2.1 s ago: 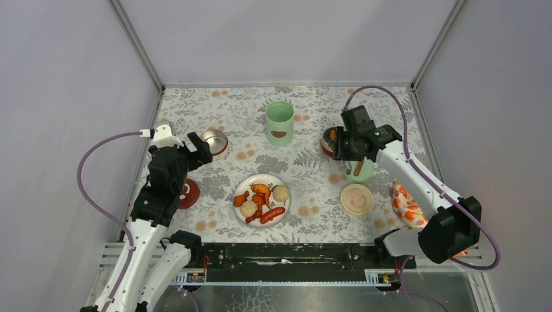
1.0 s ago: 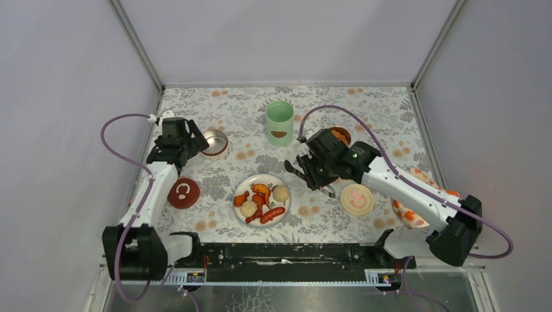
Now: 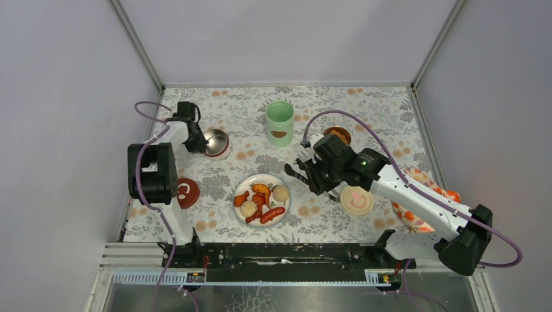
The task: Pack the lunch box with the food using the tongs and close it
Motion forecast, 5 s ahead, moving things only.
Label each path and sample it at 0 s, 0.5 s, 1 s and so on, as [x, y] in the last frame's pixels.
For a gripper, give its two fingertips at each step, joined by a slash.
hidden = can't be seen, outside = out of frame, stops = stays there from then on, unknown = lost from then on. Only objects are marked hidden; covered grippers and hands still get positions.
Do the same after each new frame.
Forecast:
steel bowl with red outside: [216, 144] [245, 152] [251, 154] stops
metal tongs with black tips: [312, 180] [310, 186] [302, 195] [296, 199] [292, 198] [290, 194] [284, 181] [267, 162] stops
round beige bun: [280, 193] [280, 193] [280, 193] [280, 193] [278, 194] [273, 188] [265, 172] hidden [247, 155] stops
robot's left gripper: [202, 150]/[203, 150] [231, 155]/[232, 155] [229, 149]/[240, 148] [200, 124]/[222, 120] [180, 132]/[207, 126] [171, 143]/[197, 135] stops
robot's right gripper: [311, 189]/[320, 183] [310, 194]/[318, 189] [303, 201]/[311, 194] [298, 206]/[306, 198] [297, 209]/[303, 201] [299, 204]/[300, 202] [289, 183]/[290, 182] [272, 161]/[273, 160] [266, 166]/[267, 165] [263, 170]/[268, 165] [262, 170]/[268, 164]

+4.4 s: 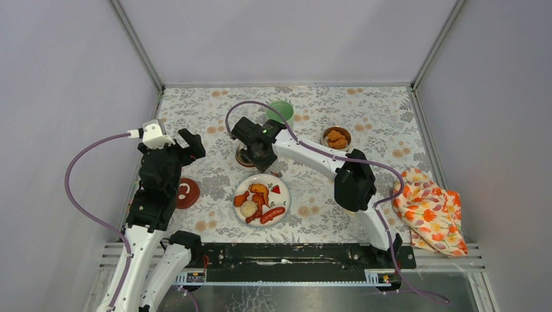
metal tongs with black tips: [261, 161] [263, 160] [266, 160] [269, 174] [267, 197] [270, 214] [276, 226] [277, 225] [277, 222] [277, 211] [279, 188]
robot's left gripper: [172, 143]/[197, 134] [172, 143]/[198, 134] [174, 143]/[200, 135] [174, 143]/[199, 135] [174, 143]/[198, 135] [174, 143]/[198, 135] [175, 143]/[200, 135] [187, 143]/[210, 135] [204, 150]/[225, 143] [222, 165]/[239, 159] [235, 173]/[248, 166]
robot's right gripper: [264, 170]/[268, 166] [263, 170]/[268, 165] [263, 166]/[269, 160] [270, 188]/[275, 180] [271, 211]/[276, 201] [269, 217]/[274, 207] [276, 222]/[281, 210] [282, 226]/[288, 217] [284, 220]/[285, 219] [286, 205]/[286, 205] [286, 183]/[286, 183]

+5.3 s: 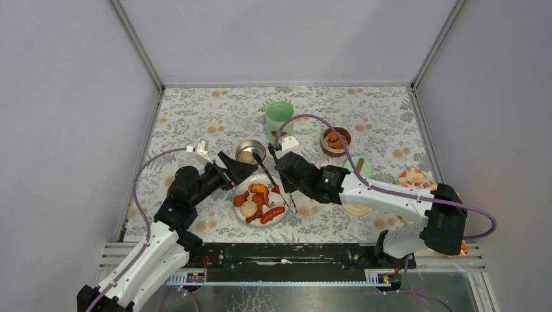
metal tongs with black tips: [277, 181] [275, 180] [274, 181] [274, 181] [275, 180] [276, 179] [277, 180] [278, 180] [277, 190] [275, 202] [273, 209]
robot's left gripper: [248, 172]/[258, 166] [264, 170]/[272, 165] [267, 168]/[269, 167] [263, 168]/[264, 166] [264, 168]/[264, 165] [265, 169]/[265, 165] [266, 170]/[266, 166] [261, 179]/[263, 166] [230, 173]/[243, 158] [190, 153]/[215, 143] [179, 155]/[206, 146]
robot's right gripper: [283, 177]/[283, 177] [280, 178]/[280, 178] [279, 177]/[279, 177] [269, 176]/[282, 169] [270, 188]/[286, 175] [271, 189]/[283, 178] [274, 188]/[280, 182] [277, 187]/[282, 182] [283, 196]/[288, 190] [278, 211]/[283, 203] [276, 218]/[281, 209]

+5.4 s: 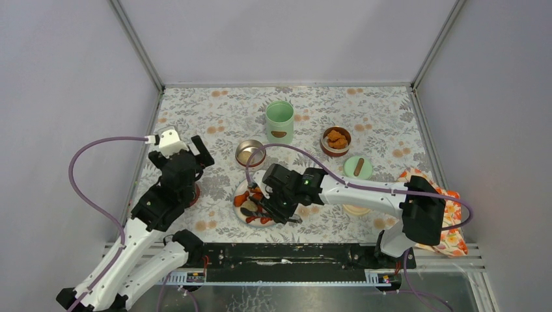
metal tongs with black tips: [271, 212] [270, 199] [269, 186] [268, 173] [267, 164] [267, 162] [267, 163] [267, 169] [267, 172] [268, 172] [271, 172]
round beige bun: [248, 209] [249, 192] [250, 176] [251, 160] [252, 150] stops
robot's left gripper: [176, 155]/[203, 145] [176, 153]/[202, 143] [175, 153]/[201, 143] [175, 153]/[200, 143] [174, 151]/[198, 141] [175, 151]/[199, 140] [177, 151]/[200, 140] [178, 150]/[201, 139] [181, 150]/[204, 140] [191, 150]/[213, 141] [218, 162]/[235, 154]
robot's right gripper: [275, 220]/[280, 212] [277, 218]/[280, 213] [278, 206]/[281, 201] [272, 173]/[277, 169] [270, 169]/[275, 167] [270, 168]/[275, 166] [270, 171]/[278, 167] [269, 166]/[278, 162] [273, 170]/[281, 167] [266, 166]/[276, 163] [272, 165]/[273, 165]

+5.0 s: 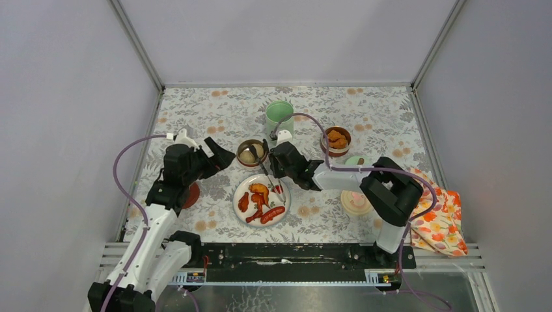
metal tongs with black tips: [271, 172] [277, 166] [287, 166] [297, 167] [302, 166] [311, 163] [321, 164] [327, 164] [332, 164] [335, 164] [333, 168]
green cylindrical lunch box: [279, 123] [279, 123] [279, 123] [279, 123] [279, 123] [279, 123] [279, 123] [284, 130] [290, 140] [282, 148] [280, 148]
robot's left gripper: [218, 162]/[234, 154] [251, 166]/[266, 159] [277, 163]/[283, 160] [289, 162]/[291, 161] [293, 160]/[298, 158] [277, 140]/[291, 133] [256, 109]/[270, 104] [261, 112]/[265, 111] [270, 123]/[270, 123] [264, 134]/[264, 134] [256, 133]/[266, 134]
robot's right gripper: [272, 165]/[273, 165] [277, 157]/[278, 157] [288, 161]/[289, 161] [302, 159]/[302, 159] [306, 159]/[307, 159] [315, 157]/[316, 157] [326, 159]/[327, 159] [329, 158]/[330, 158] [336, 158]/[337, 158] [342, 159]/[343, 159] [340, 162]/[341, 162]

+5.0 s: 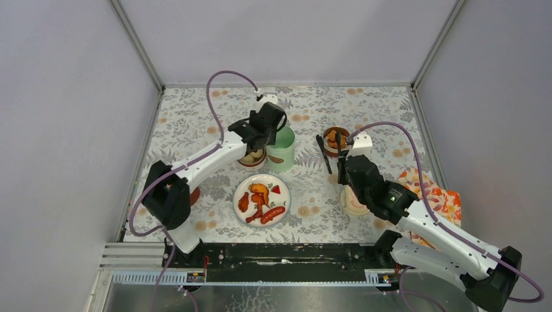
metal tongs with black tips: [333, 168] [324, 168] [316, 172] [308, 172] [300, 174] [294, 173] [295, 175] [296, 176] [297, 177] [294, 180] [291, 183]
robot's left gripper: [255, 133]/[266, 134] [252, 147]/[272, 144] [283, 162]/[299, 158] [297, 160]/[307, 156] [292, 164]/[294, 162] [283, 167]/[285, 163] [284, 168]/[285, 164] [286, 169]/[286, 165] [284, 173]/[285, 167] [275, 182]/[279, 165] [224, 169]/[240, 155]
robot's right gripper: [339, 162]/[340, 162] [329, 162]/[330, 162] [318, 165]/[319, 165] [309, 165]/[310, 165] [300, 167]/[305, 165] [285, 181]/[303, 168] [287, 186]/[300, 175] [287, 183]/[296, 175] [288, 185]/[295, 178] [288, 185]/[295, 179] [287, 194]/[294, 188]

